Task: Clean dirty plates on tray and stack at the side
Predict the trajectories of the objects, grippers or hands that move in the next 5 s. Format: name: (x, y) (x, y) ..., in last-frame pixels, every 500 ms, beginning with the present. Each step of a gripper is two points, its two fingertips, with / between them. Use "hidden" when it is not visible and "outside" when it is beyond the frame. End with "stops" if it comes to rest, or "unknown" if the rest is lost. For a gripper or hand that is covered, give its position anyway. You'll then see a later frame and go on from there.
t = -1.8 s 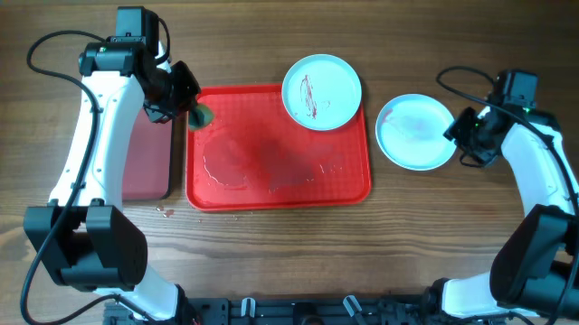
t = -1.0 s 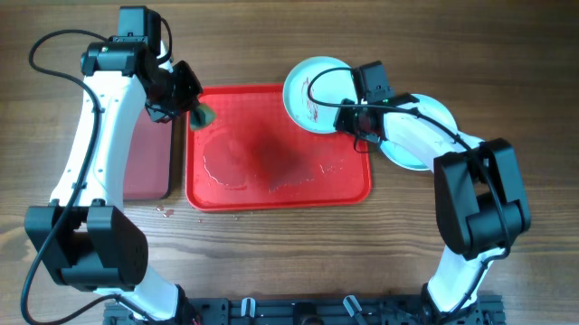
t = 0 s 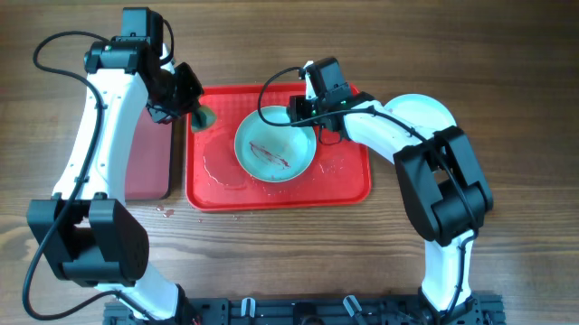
light blue plate with red smear: (275, 144) (270, 133) (269, 133) (269, 136) (269, 145) (267, 145) (263, 146) (263, 149) (265, 152) (267, 155) (275, 152)
green sponge: (203, 117) (203, 117) (216, 124) (231, 147) (246, 156) (258, 155) (253, 140) (263, 139) (249, 127) (234, 115) (224, 108)
robot's left gripper: (196, 105)/(196, 105) (197, 105)/(197, 105) (215, 109)/(215, 109) (231, 130)/(231, 130) (240, 148)/(240, 147) (269, 150)/(269, 150) (253, 144)/(253, 144) (251, 133)/(251, 133) (272, 166)/(272, 166) (240, 151)/(240, 151) (222, 105)/(222, 105)
robot's right gripper: (290, 113)/(307, 111) (296, 132)/(318, 136) (308, 131)/(308, 131) (305, 139)/(306, 139) (304, 144)/(304, 144) (303, 145)/(303, 145) (299, 148)/(300, 148) (298, 148)/(298, 148) (297, 148)/(297, 148) (293, 150)/(293, 150) (329, 134)/(329, 134)

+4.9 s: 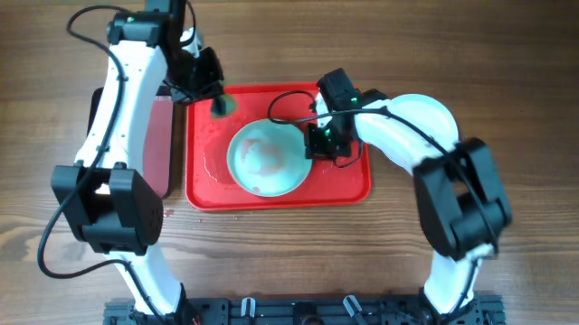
light blue plate with red smear: (269, 157) (299, 134) (328, 113) (349, 122) (417, 129) stops
green sponge: (223, 106) (230, 120) (237, 133) (237, 132) (222, 133) (161, 141) (150, 148) (139, 154) (129, 159) stops
robot's left gripper: (221, 93)/(221, 93) (235, 125)/(235, 125) (236, 122)/(236, 122) (236, 120)/(236, 120) (235, 120)/(236, 120) (146, 138)/(146, 138) (121, 154)/(158, 128) (151, 135)/(181, 106) stops
robot's right gripper: (307, 157)/(307, 157) (357, 114)/(357, 114) (350, 107)/(350, 107) (433, 107)/(434, 107) (448, 142)/(464, 155) (407, 93)/(433, 104) (395, 97)/(423, 106) (403, 87)/(450, 92) (427, 109)/(486, 105) (382, 178)/(427, 160) (382, 178)/(425, 163)

